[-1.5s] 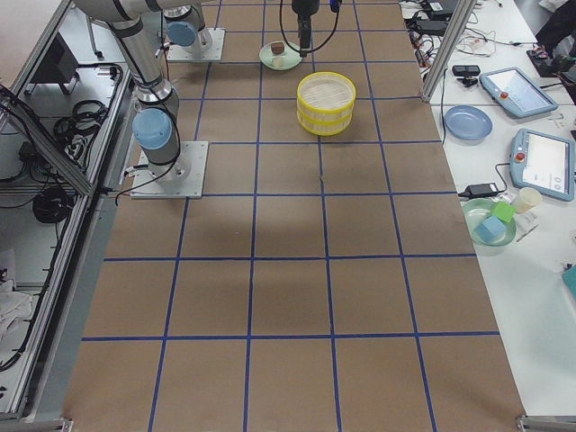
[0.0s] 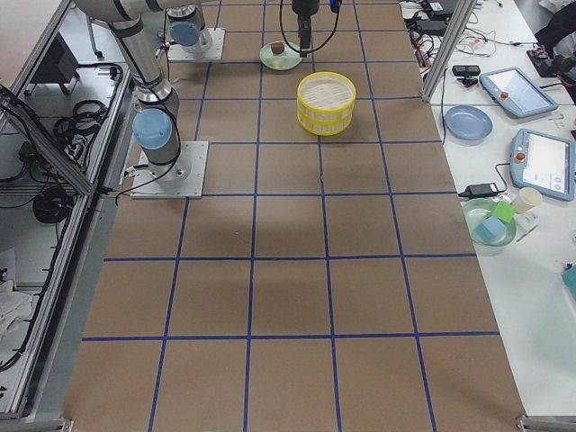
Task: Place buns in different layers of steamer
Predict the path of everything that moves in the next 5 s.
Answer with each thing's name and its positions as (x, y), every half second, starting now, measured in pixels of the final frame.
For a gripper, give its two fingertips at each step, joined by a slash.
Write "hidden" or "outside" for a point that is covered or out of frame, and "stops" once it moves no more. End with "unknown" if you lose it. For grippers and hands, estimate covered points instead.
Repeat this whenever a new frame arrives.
white bun: (278, 61) (278, 61) (278, 61) (278, 61) (278, 61) (278, 61) hidden hidden hidden (314, 17) hidden
robot's left gripper: outside/(298, 2) (296, 19)/(296, 28) (290, 41)/(291, 49) (283, 52)/(284, 60) (279, 57)/(280, 63) (280, 60)/(281, 62) (292, 51)/(293, 52) (302, 38)/(302, 39) (305, 31)/(305, 32) (314, 18)/(314, 19) (319, 11)/(319, 12)
robot's right gripper: (302, 39)/(303, 57) (302, 39)/(303, 57) (302, 39)/(303, 57) (302, 40)/(303, 57) (301, 40)/(302, 58) (301, 46)/(302, 63) (306, 61)/(307, 78) (316, 89)/(317, 105) (323, 107)/(323, 116) (327, 114)/(327, 115) (326, 95)/(325, 97)

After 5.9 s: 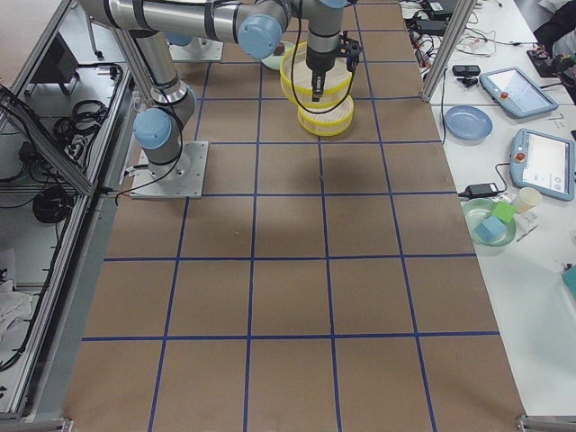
yellow steamer layer: (316, 73) (313, 79) (311, 79) (310, 78) (314, 82) (319, 86) (321, 90) (324, 93) stops
robot's left gripper: (327, 47)/(328, 48) (330, 75)/(331, 75) (330, 87)/(332, 87) (331, 72)/(339, 75) (337, 46)/(344, 51) (327, 16)/(331, 26) (316, 14)/(319, 23) (300, 24)/(304, 32) (284, 33)/(288, 43) (277, 38)/(282, 48) (275, 43)/(280, 53)
robot's right gripper: (316, 99)/(316, 101) (313, 106)/(313, 109) (309, 106)/(309, 108) (309, 106)/(309, 108) (309, 108)/(309, 110) (323, 108)/(323, 110) (330, 106)/(330, 107) (328, 111)/(328, 113) (327, 116)/(327, 117) stops

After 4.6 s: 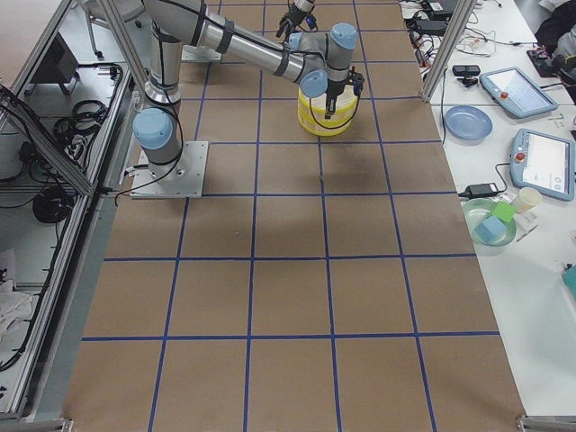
brown bun: hidden hidden hidden hidden hidden (327, 51) (329, 72) (332, 80) (335, 88) stops
robot's left gripper: (277, 39)/(281, 49) (275, 44)/(279, 53) (277, 48)/(278, 50) (301, 29)/(302, 31) (319, 31)/(321, 32) (327, 53)/(328, 53) (328, 74)/(333, 74) (327, 74)/(340, 75) (330, 66)/(340, 71) (327, 29)/(333, 39) outside
robot's right gripper: (328, 117)/(328, 118) (326, 116)/(326, 118) (329, 100)/(329, 110) (319, 46)/(319, 62) (306, 38)/(306, 54) stops

